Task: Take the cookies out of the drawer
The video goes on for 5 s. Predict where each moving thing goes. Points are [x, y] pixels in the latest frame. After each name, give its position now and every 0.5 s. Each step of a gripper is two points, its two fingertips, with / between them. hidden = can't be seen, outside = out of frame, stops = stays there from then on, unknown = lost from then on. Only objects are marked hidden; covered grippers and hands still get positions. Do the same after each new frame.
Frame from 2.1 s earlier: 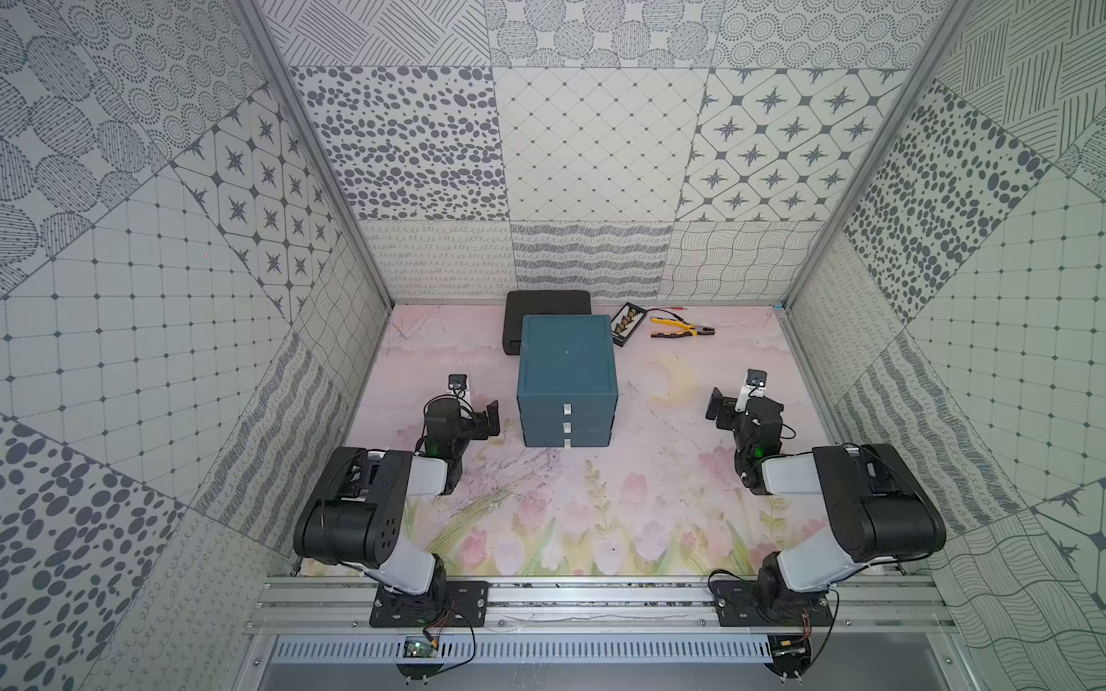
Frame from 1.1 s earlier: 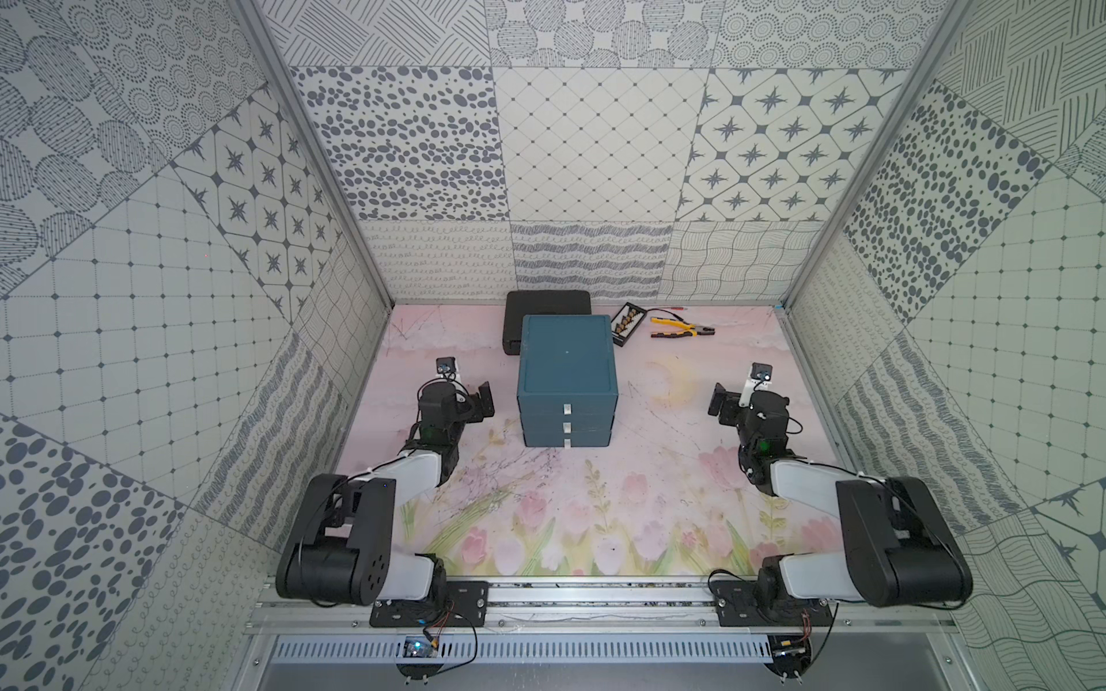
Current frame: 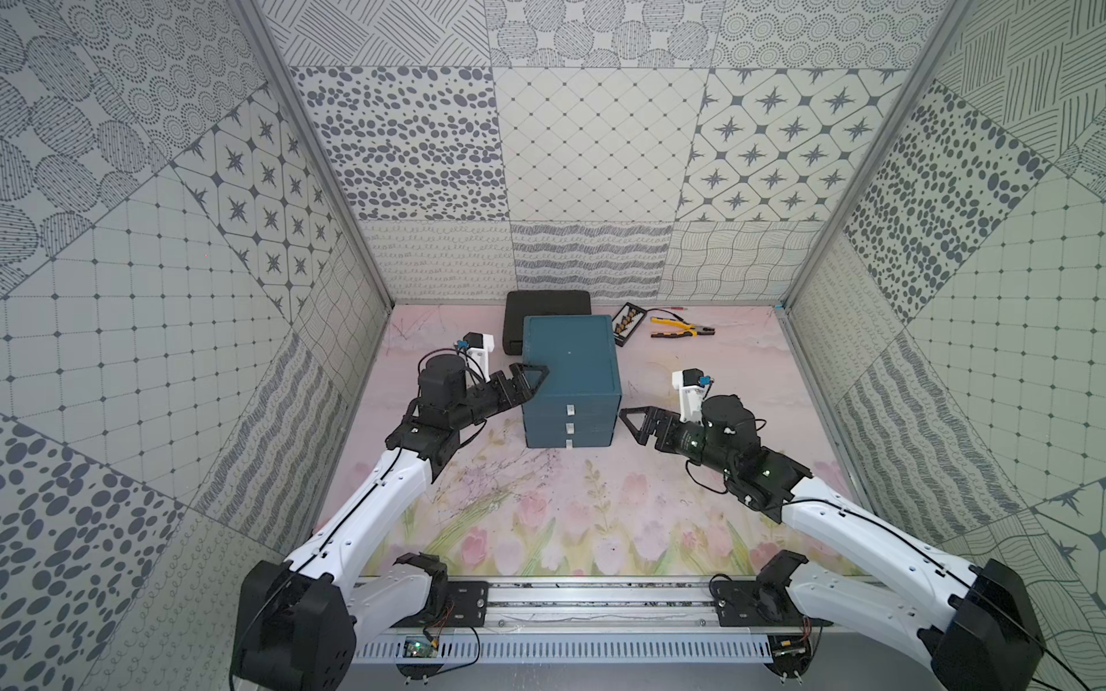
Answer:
teal drawer: [570, 377] [586, 380] [586, 380] [585, 380] [583, 380] [582, 380] [585, 389] [590, 405] [595, 425] [597, 440] [599, 444]
yellow cookie packet: hidden hidden hidden hidden hidden hidden [558, 411] [559, 419] [560, 434] [561, 447] [562, 451]
yellow cookie packet: hidden hidden hidden hidden hidden hidden [596, 404] [599, 410] [602, 423] [604, 436] [606, 440]
yellow cookie packet: hidden hidden hidden hidden hidden hidden [613, 399] [617, 406] [621, 421] [624, 434] [626, 438]
yellow cookie packet: hidden hidden hidden hidden hidden hidden [577, 408] [578, 417] [581, 434] [583, 449] [584, 453]
robot's left gripper: [522, 379]/[547, 370] [540, 392]/[566, 383] [539, 393]/[565, 383] [538, 391]/[566, 383] [539, 391]/[567, 383] [540, 392]/[569, 384] [540, 392]/[569, 382] [540, 389]/[569, 377] stops
robot's right gripper: [621, 413]/[648, 419] [619, 415]/[645, 421] [601, 427]/[618, 430] [591, 416]/[604, 421] [591, 414]/[598, 417] [592, 414]/[594, 415] [595, 424]/[596, 424] [598, 443]/[600, 443] [599, 464]/[600, 464] [601, 484]/[602, 484] [596, 487]/[617, 487]

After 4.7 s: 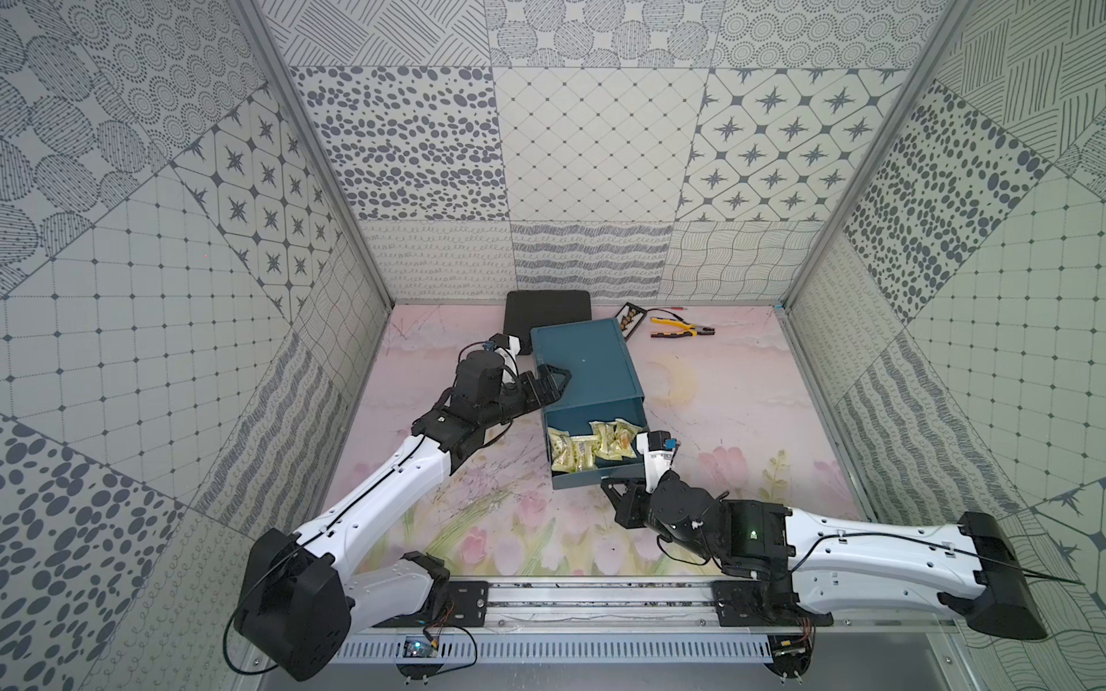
robot's right gripper: [601, 486]/[603, 486] [607, 480]/[631, 482] [685, 458]/[712, 461] [660, 412]/[699, 407] [607, 411]/[635, 405] [593, 435]/[621, 430] [581, 435]/[607, 430] [556, 441]/[580, 435] [554, 441]/[574, 436] [555, 442]/[574, 437] [562, 438]/[564, 438]

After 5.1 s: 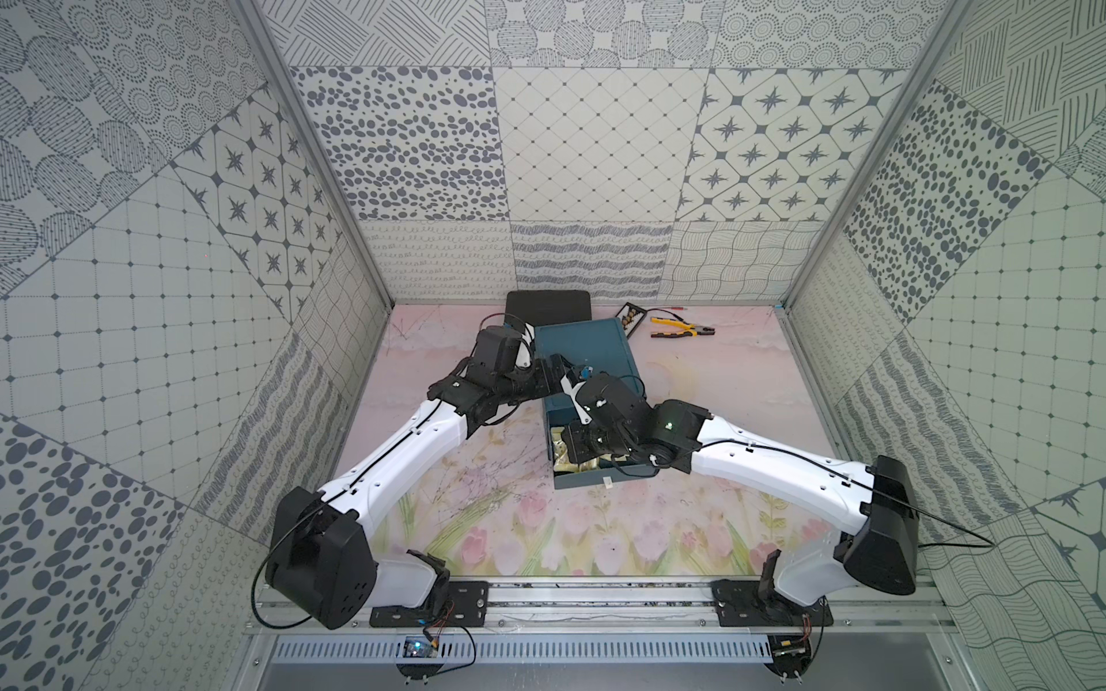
yellow cookie packet: [565, 449] [572, 449] [584, 437] [598, 394] [689, 358] [669, 387] [657, 406] [652, 411] [650, 411] [650, 411] hidden
robot's left gripper: [542, 377]/[577, 368] [538, 366]/[573, 358] [532, 360]/[567, 354] [542, 352]/[577, 349] [586, 368]/[623, 373] [574, 379]/[616, 385] [542, 377]/[586, 380] [530, 383]/[574, 384] [522, 384]/[565, 382] [523, 407]/[563, 405] [522, 416]/[558, 412]
robot's right gripper: [561, 439]/[562, 438] [571, 441]/[572, 440] [584, 422]/[586, 422] [602, 381]/[604, 381] [694, 350]/[696, 350] [673, 385]/[674, 385] [655, 399]/[656, 398] [647, 399]/[654, 398] [651, 371]/[673, 370] [677, 374]/[703, 376] [605, 424]/[634, 418]

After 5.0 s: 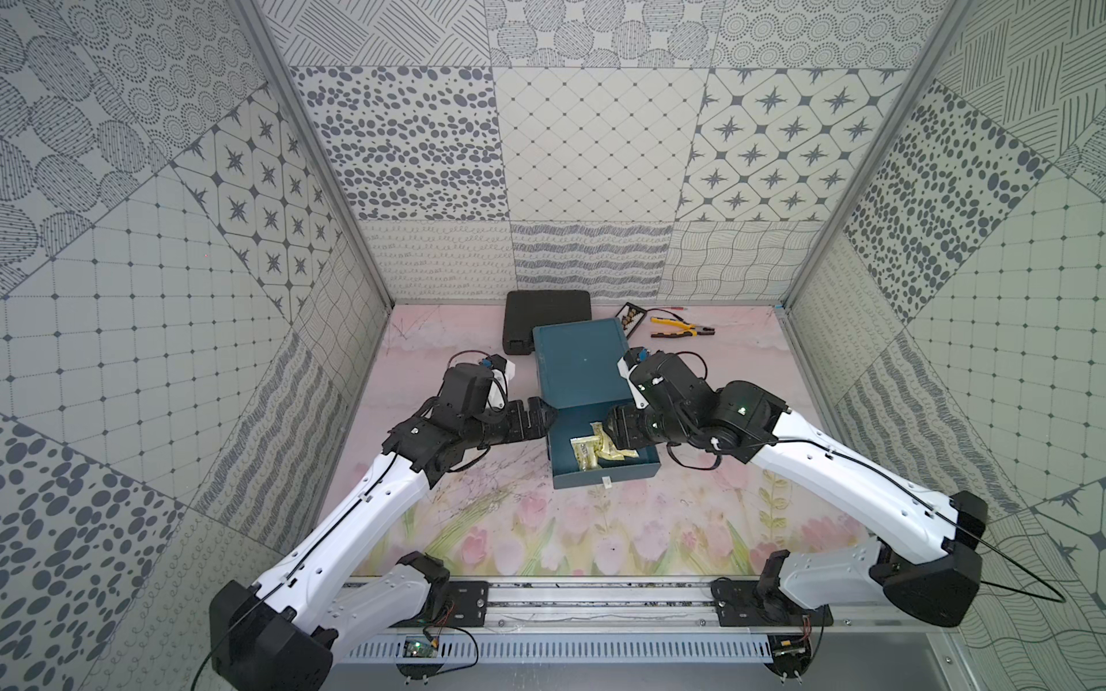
yellow cookie packet: [607, 441] [607, 441] [607, 441] hidden [607, 425] [640, 389] [693, 358] [681, 388] [671, 407] stops
robot's left gripper: [521, 417]/[557, 412] [526, 417]/[559, 412] [527, 414]/[560, 409] [526, 409]/[559, 404] [522, 402]/[555, 397] [534, 379]/[567, 373] [600, 369]/[634, 369] [647, 377]/[683, 378] [628, 369]/[665, 371] [592, 367]/[628, 365] [586, 368]/[622, 367]
robot's right gripper: [604, 426]/[632, 420] [591, 438]/[617, 431] [591, 436]/[603, 433] [594, 434]/[599, 433] [602, 426]/[606, 424] [638, 380]/[642, 379] [692, 352]/[695, 353] [685, 389]/[688, 390] [667, 403]/[670, 403] [666, 406]/[669, 407] [658, 405]/[677, 410]

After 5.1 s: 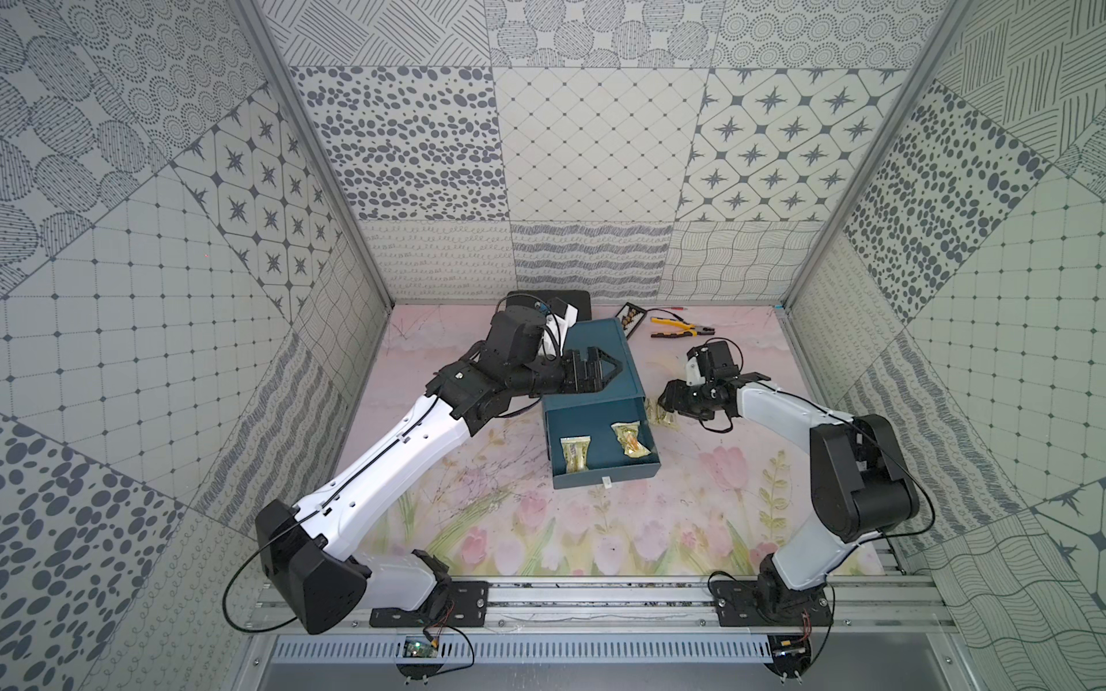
yellow cookie packet: [631, 441] [631, 441] [631, 441] [631, 441] [631, 441] [631, 441] hidden [610, 413] [629, 391] [690, 370] [701, 388]
robot's left gripper: [584, 368]/[620, 367] [550, 380]/[590, 379] [533, 400]/[572, 396] [526, 406]/[562, 400] [534, 402]/[567, 395] [537, 399]/[569, 393] [539, 396]/[570, 390] [535, 392]/[568, 387] [538, 383]/[569, 379] [585, 385]/[616, 390] [634, 395]/[667, 402]
robot's right gripper: [658, 402]/[677, 408] [677, 371]/[701, 377] [648, 382]/[672, 379] [608, 413]/[639, 407] [599, 439]/[627, 432] [608, 445]/[637, 439] [603, 443]/[613, 441] [603, 428]/[612, 426] [622, 406]/[631, 404] [683, 371]/[692, 373] [697, 398]/[705, 402]

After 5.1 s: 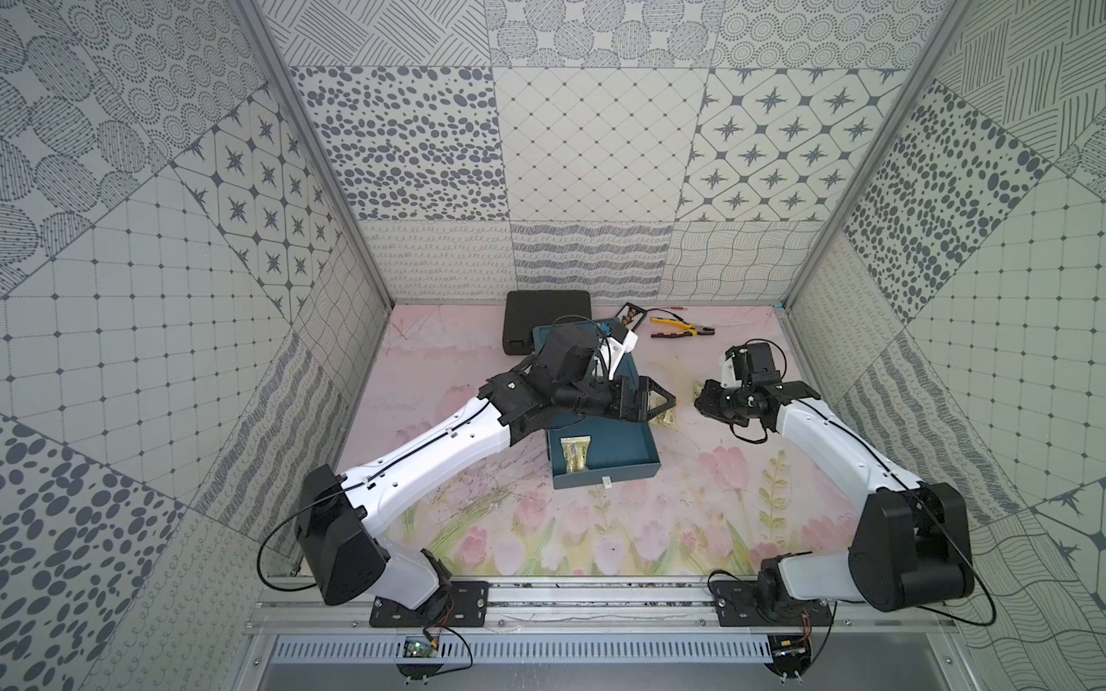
yellow cookie packet: [700, 394] [690, 410] [688, 415] [687, 416] [686, 416] [686, 416] hidden hidden hidden hidden hidden
yellow cookie packet: [575, 454] [575, 454] [575, 454] [575, 454] [575, 454] [575, 454] [575, 454] [575, 454] [572, 454] [575, 446] [588, 425]
robot's left gripper: [639, 396]/[673, 402] [640, 391]/[674, 397] [614, 381]/[650, 387] [579, 376]/[616, 379] [552, 369]/[589, 369] [528, 369]/[561, 360] [539, 376]/[569, 365] [542, 376]/[571, 365] [542, 378]/[571, 366] [541, 376]/[570, 364] [539, 369]/[568, 359]
robot's right gripper: [694, 403]/[702, 406] [684, 413]/[691, 416] [681, 417]/[689, 420] [675, 418]/[693, 427] [682, 385]/[706, 393] [642, 370]/[667, 369] [596, 429]/[624, 418] [573, 455]/[600, 441] [564, 461]/[584, 449] [576, 443]/[582, 440] [595, 417]/[601, 414]

